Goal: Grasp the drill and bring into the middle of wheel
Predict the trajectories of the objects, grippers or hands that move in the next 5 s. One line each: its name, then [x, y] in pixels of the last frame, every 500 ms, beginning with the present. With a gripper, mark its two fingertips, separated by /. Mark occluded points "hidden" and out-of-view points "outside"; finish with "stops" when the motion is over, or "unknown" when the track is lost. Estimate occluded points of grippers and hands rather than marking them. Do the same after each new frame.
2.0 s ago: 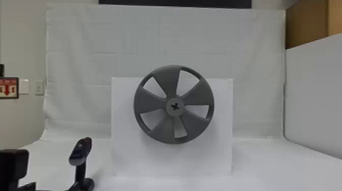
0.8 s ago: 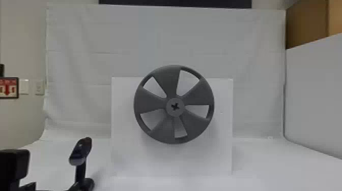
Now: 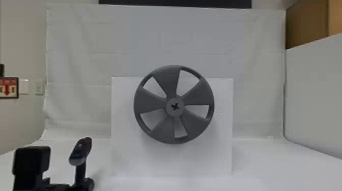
dark blue cordless drill: [81, 163] [81, 163] [81, 163] [81, 163] [81, 163] [81, 163] [81, 163] [81, 163] [81, 162] [80, 159] [80, 152]
robot's left gripper: [53, 181]/[89, 181] [64, 175]/[98, 174] [67, 171]/[100, 170] [69, 172]/[101, 171] [70, 172]/[101, 171] [69, 169]/[100, 167] [70, 170]/[99, 168] [79, 169]/[91, 169] [77, 169]/[85, 169] [77, 166]/[85, 166] [69, 156]/[78, 157]

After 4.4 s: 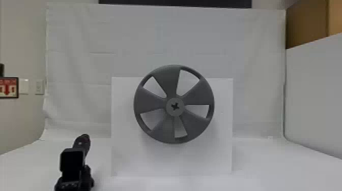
dark blue cordless drill: [80, 161] [80, 153] [79, 146] [87, 140] [116, 139] [139, 139] [150, 138] [158, 138] [163, 138] stops
robot's left gripper: [77, 167]/[85, 167] [70, 158]/[79, 158] [70, 152]/[79, 152] [84, 144]/[93, 145] [113, 141]/[122, 143] [137, 142]/[146, 145] [148, 141]/[157, 144] [155, 141]/[164, 143] [161, 141]/[170, 143] stops

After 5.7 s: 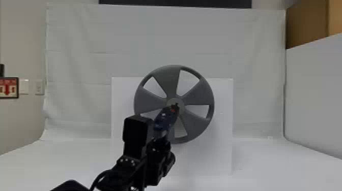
dark blue cordless drill: [165, 139] [165, 139] [165, 139] [163, 138] [160, 138] [152, 140] [126, 152] [112, 164] [111, 168] stops
robot's left gripper: [161, 141]/[169, 144] [160, 141]/[168, 144] [160, 142]/[168, 144] [160, 142]/[168, 144] [161, 143]/[168, 145] [153, 143]/[161, 145] [123, 156]/[131, 157] [109, 172]/[117, 172] [108, 176]/[117, 176] stops

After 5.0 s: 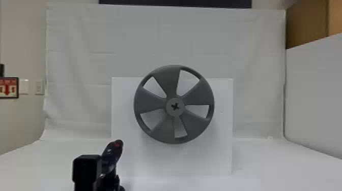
robot's left gripper: [109, 177]/[117, 177] [97, 179]/[125, 179] [92, 179]/[128, 180] [95, 177]/[128, 182] [82, 173]/[111, 181] [54, 177]/[84, 186] [18, 181]/[56, 183] [17, 179]/[56, 179] [21, 176]/[59, 177] stops

